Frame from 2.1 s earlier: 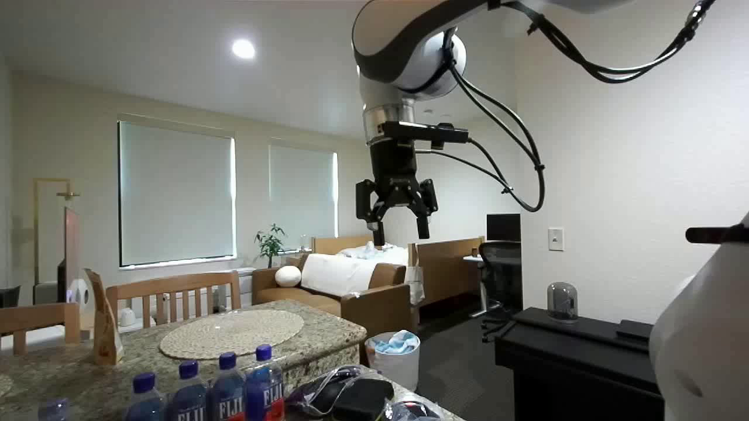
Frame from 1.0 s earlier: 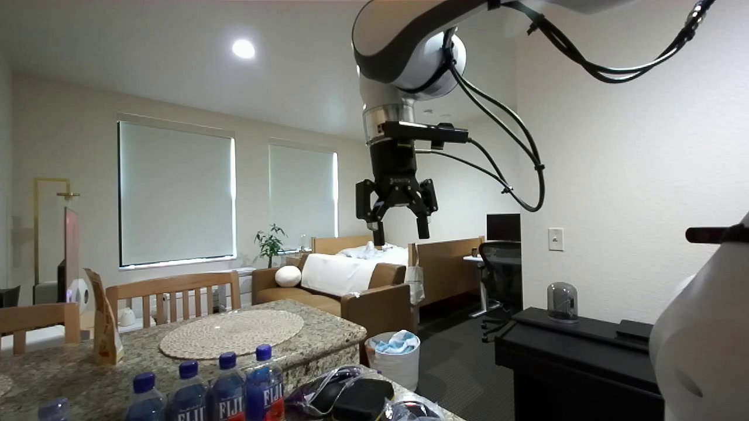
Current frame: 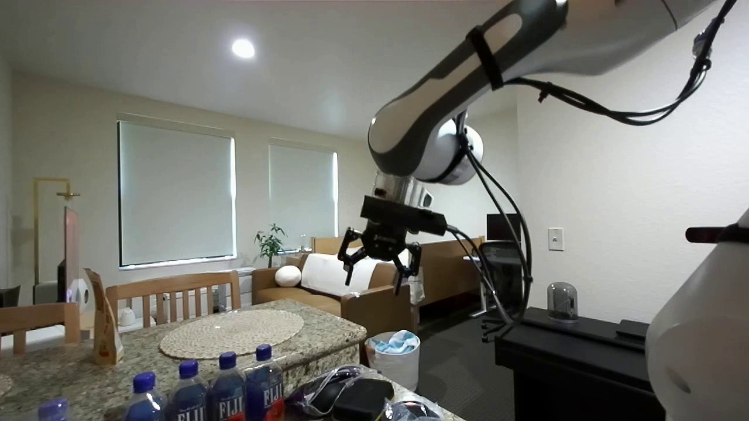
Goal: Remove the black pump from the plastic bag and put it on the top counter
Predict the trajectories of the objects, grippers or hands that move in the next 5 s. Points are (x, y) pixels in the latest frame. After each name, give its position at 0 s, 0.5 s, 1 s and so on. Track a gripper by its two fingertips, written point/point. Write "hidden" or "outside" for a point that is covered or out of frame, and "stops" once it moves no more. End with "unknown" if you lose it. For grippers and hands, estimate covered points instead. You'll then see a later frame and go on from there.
gripper: (394, 294)/(350, 285) (401, 313)/(360, 301) (399, 342)/(357, 332) (401, 400)/(357, 395) (378, 407)/(335, 400) (361, 395)/(326, 383) (354, 392)/(338, 386) (349, 394)/(332, 388) (359, 402)/(339, 395) (355, 398)/(336, 392) (348, 392)/(341, 390)

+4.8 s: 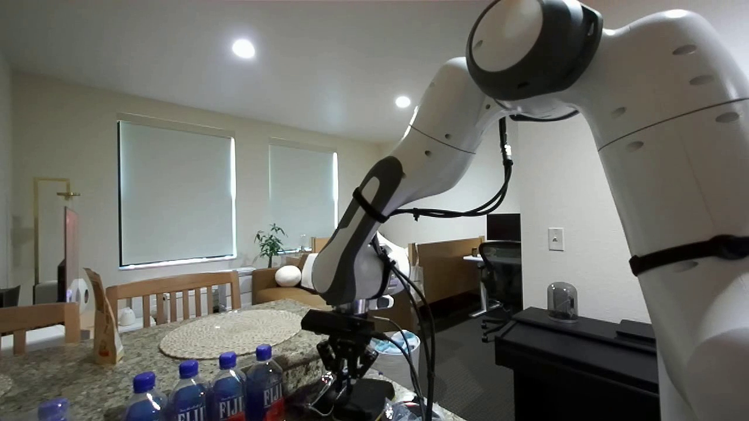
gripper: (349, 393)/(340, 391) (348, 390)/(338, 386) (341, 392)/(330, 386) (332, 384)/(331, 383) (331, 378)/(328, 376) (333, 369)/(331, 369) (333, 386)/(330, 385) (338, 393)/(331, 388) (335, 403)/(314, 387) (326, 414)/(300, 393) (320, 411)/(307, 402)

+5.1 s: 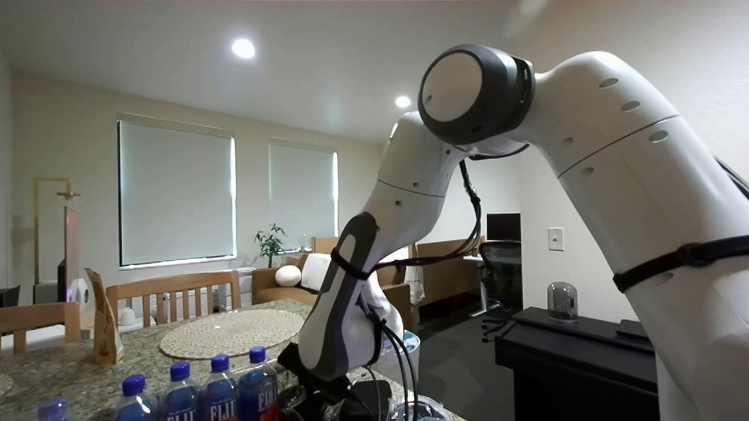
black bulb pump: (316, 406) (317, 408) (319, 396) (323, 379) (334, 344) (333, 315) (332, 302) (330, 292) (321, 288) (318, 290) (319, 300)
gripper: (319, 410)/(309, 403) (323, 406)/(319, 403) (326, 400)/(321, 398) (331, 371)/(327, 369) (339, 343)/(335, 342) (339, 311)/(335, 309) (336, 289)/(332, 287) (336, 289)/(332, 288) (327, 283)/(323, 281) (321, 287)/(319, 285) (324, 301)/(322, 299)

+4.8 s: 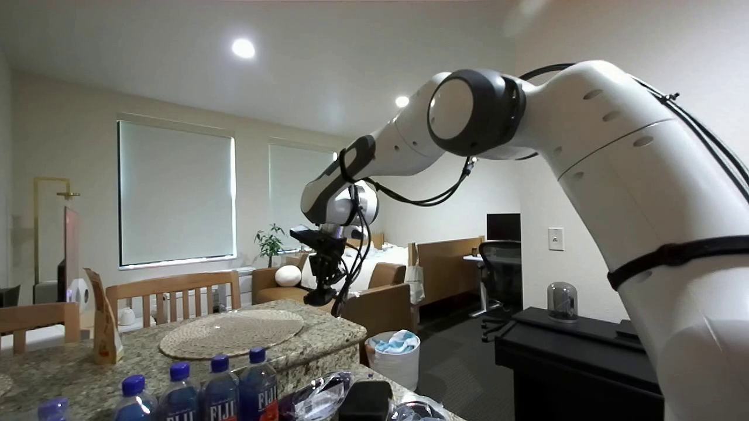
black bulb pump: (320, 297) (317, 305) (315, 312) (313, 319) (308, 322) stops
gripper: (323, 295)/(321, 294) (326, 303)/(324, 302) (327, 309)/(325, 308) (329, 307)/(318, 303) (327, 306)/(316, 301) (327, 303)/(309, 295) (323, 300)/(304, 293) (343, 306)/(318, 306) (334, 305)/(302, 309) (334, 307)/(298, 314) (349, 294)/(313, 302)

